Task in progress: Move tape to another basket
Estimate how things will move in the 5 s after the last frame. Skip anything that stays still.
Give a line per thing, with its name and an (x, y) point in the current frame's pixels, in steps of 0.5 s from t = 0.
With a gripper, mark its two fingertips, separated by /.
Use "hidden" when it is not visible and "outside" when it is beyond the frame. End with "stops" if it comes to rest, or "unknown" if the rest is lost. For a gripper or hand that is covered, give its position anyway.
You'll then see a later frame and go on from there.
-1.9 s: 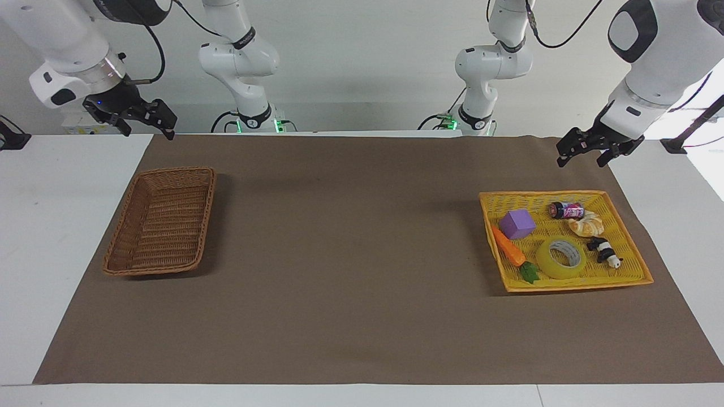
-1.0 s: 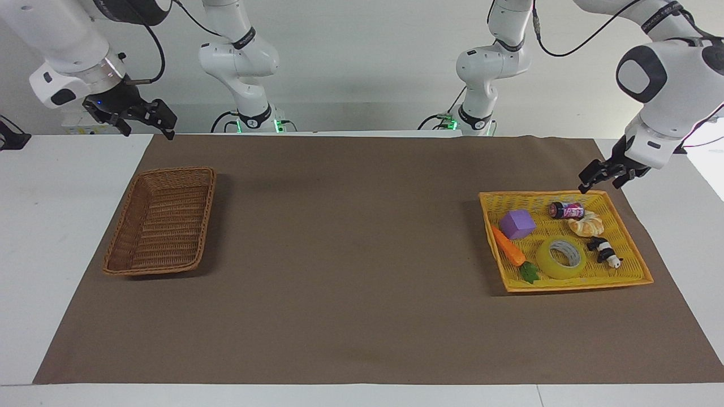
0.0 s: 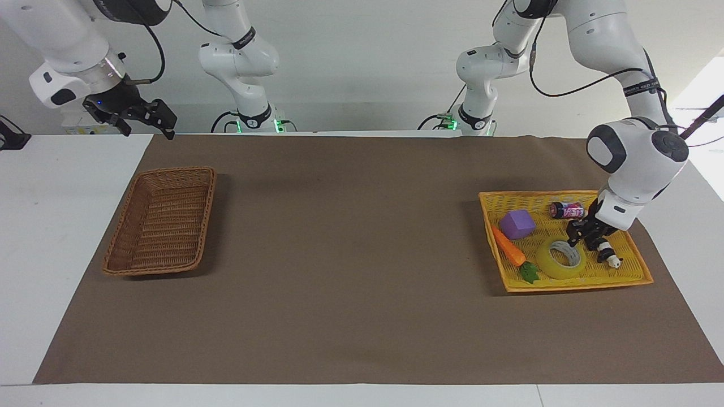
yellow tape roll: (560, 258) (560, 258) (560, 258) (561, 258) (571, 243) (458, 196) (436, 187) (431, 187) stops
robot's left gripper: (573, 244)/(589, 242) (575, 255)/(591, 252) (568, 262)/(583, 260) (571, 262)/(578, 261) (583, 246)/(590, 245) (462, 199)/(469, 198) (440, 190)/(447, 189) stops
robot's right gripper: (130, 133)/(170, 136) (130, 133)/(170, 136) (130, 133)/(170, 136) (130, 133)/(170, 136) (130, 133)/(170, 136) (130, 132)/(171, 136) (175, 137)/(208, 127) (281, 168)/(298, 146) (364, 186)/(378, 168) (386, 183)/(402, 166) (396, 182)/(414, 166)

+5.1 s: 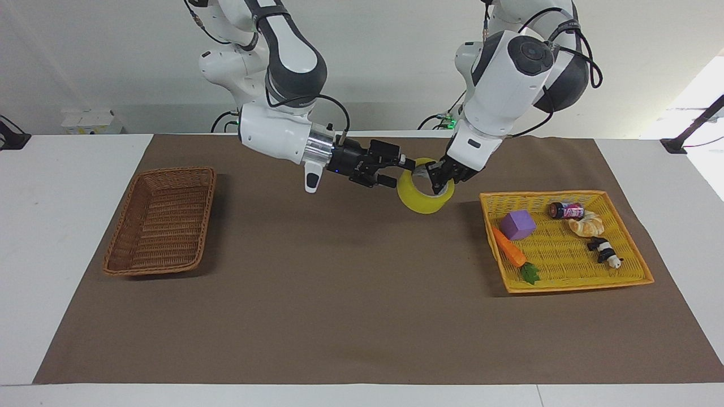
yellow tape roll: (425, 185) (427, 187) (428, 186) (429, 185) (425, 187) (384, 194) (235, 207) (158, 198) (169, 208) stops
robot's left gripper: (437, 191)/(445, 190) (437, 192)/(445, 191) (439, 192)/(447, 191) (437, 190)/(451, 188) (487, 181)/(520, 175) (610, 179)/(641, 176) (626, 181)/(658, 178) (626, 185)/(664, 179) (600, 167)/(640, 163) (590, 155)/(632, 152) (583, 149)/(623, 147)
robot's right gripper: (396, 183)/(413, 167) (397, 188)/(413, 175) (405, 186)/(415, 177) (407, 184)/(418, 176) (403, 185)/(414, 176) (363, 193)/(374, 185) (221, 201)/(225, 193) (144, 195)/(147, 185) (154, 206)/(159, 196) (160, 208)/(165, 198) (152, 214)/(163, 199)

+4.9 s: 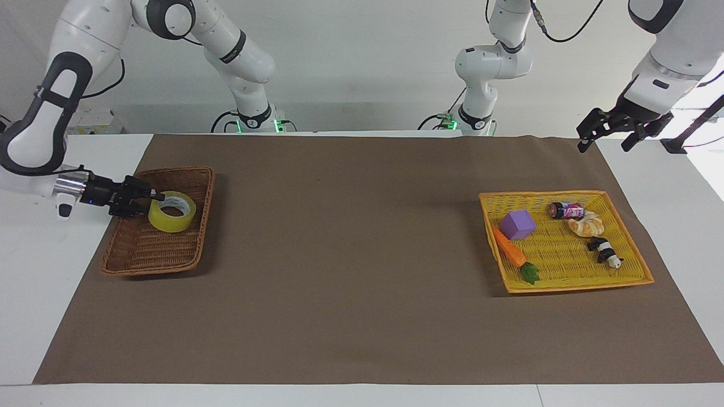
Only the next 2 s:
robot's left gripper: (584, 149)/(624, 147) (568, 150)/(609, 150) (576, 151)/(616, 150) stops
robot's right gripper: (155, 212)/(164, 199) (122, 221)/(148, 202) (124, 179)/(163, 171) (126, 152)/(166, 150) (131, 151)/(174, 149)

